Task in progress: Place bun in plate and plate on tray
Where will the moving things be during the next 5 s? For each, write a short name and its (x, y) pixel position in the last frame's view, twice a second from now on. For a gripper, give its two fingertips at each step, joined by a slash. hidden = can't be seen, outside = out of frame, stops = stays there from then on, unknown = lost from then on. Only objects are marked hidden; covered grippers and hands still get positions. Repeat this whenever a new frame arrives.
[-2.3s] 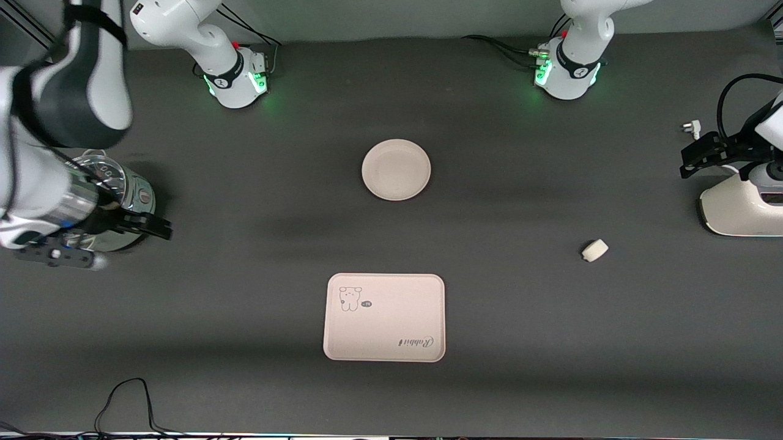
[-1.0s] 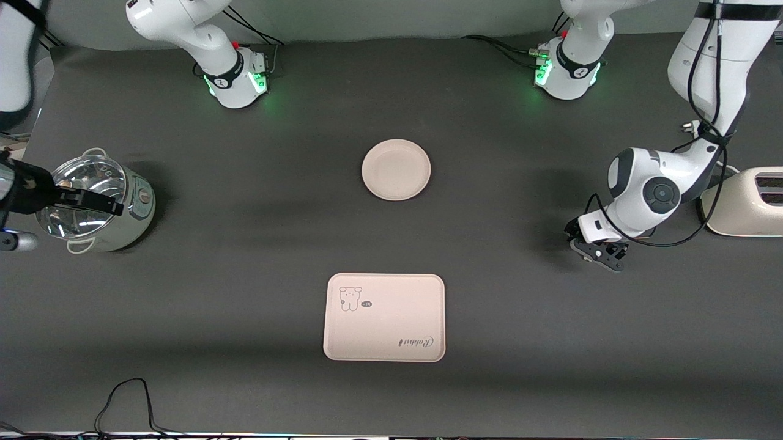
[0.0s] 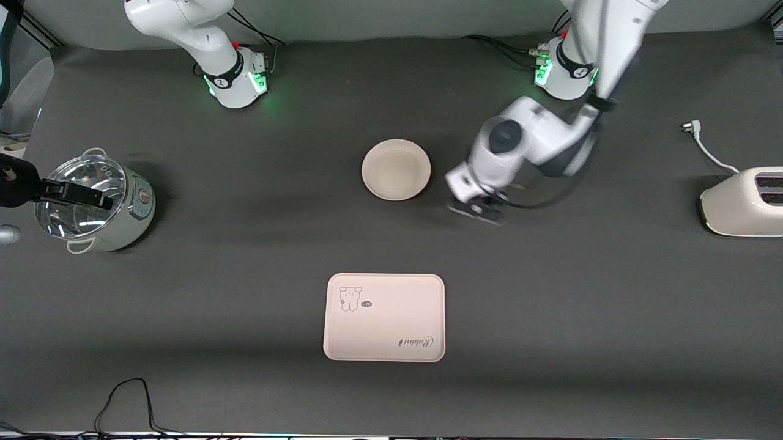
robot's left gripper: (475, 203)/(478, 204) (397, 159)/(402, 159) (387, 164)/(413, 164) (384, 164)/(415, 163) (395, 173)/(427, 172) (441, 200)/(480, 195) (562, 220)/(611, 215) (657, 190)/(711, 185) (674, 172)/(730, 171) (666, 167)/(720, 166) (667, 166)/(722, 165)
robot's right gripper: (75, 202)/(114, 207) (72, 201)/(111, 205) (72, 200)/(111, 204) (72, 200)/(111, 204) (75, 201)/(114, 204) (80, 192)/(121, 195) (92, 191)/(132, 194) (131, 186)/(172, 186) (136, 171)/(177, 169) (187, 189)/(226, 186) (205, 197)/(245, 196)

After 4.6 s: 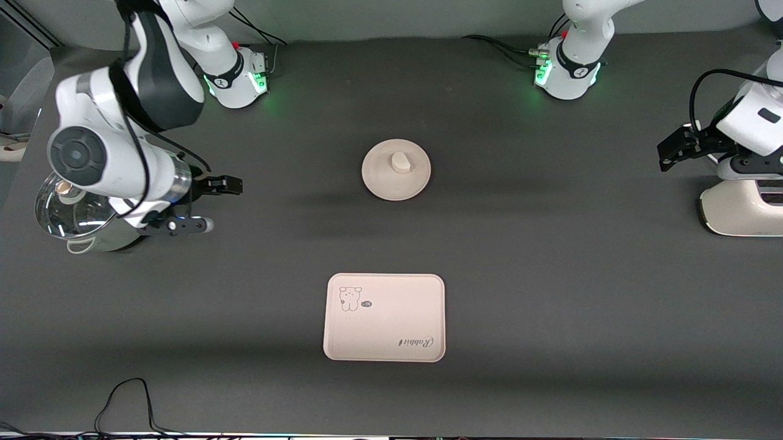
small white bun: (400, 161) (400, 161) (400, 161) (400, 161) (400, 161) (400, 161) (400, 161) (402, 162) (404, 186) (385, 214) (378, 246)
round beige plate: (396, 170) (396, 170) (396, 170) (396, 170) (396, 170) (396, 170) (396, 170) (398, 171) (397, 177) (394, 192) (387, 222)
robot's left gripper: (665, 167)/(719, 165) (671, 166)/(726, 164) (680, 167)/(735, 167) (678, 165)/(733, 167) (681, 164)/(736, 165) (684, 164)/(739, 165) (685, 165)/(740, 165) stops
robot's right gripper: (195, 192)/(234, 190) (213, 193)/(253, 193) (279, 204)/(314, 204) (323, 207)/(351, 211) (347, 188)/(371, 191) (350, 177)/(373, 178) (355, 170)/(376, 170) (361, 171)/(371, 171) (366, 172)/(367, 172) (361, 186)/(362, 186) (351, 219)/(352, 218)

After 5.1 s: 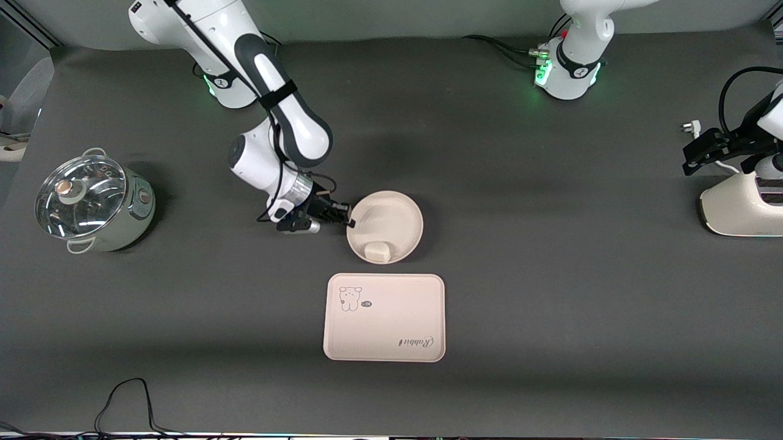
small white bun: (377, 252) (378, 292) (385, 322) (379, 333) stops
round beige plate: (385, 227) (387, 265) (393, 295) (386, 307) stops
robot's left gripper: (688, 170)/(742, 169) (709, 166)/(766, 163) (706, 166)/(762, 163) (697, 160)/(752, 157) stops
robot's right gripper: (350, 225)/(352, 225) (351, 263)/(352, 263) (356, 293)/(357, 293) (349, 304)/(350, 304) (340, 303)/(355, 304) (315, 303)/(342, 301) (269, 292)/(301, 287) (194, 263)/(233, 255) (121, 223)/(164, 216) (111, 184)/(155, 177) (91, 186)/(136, 176)

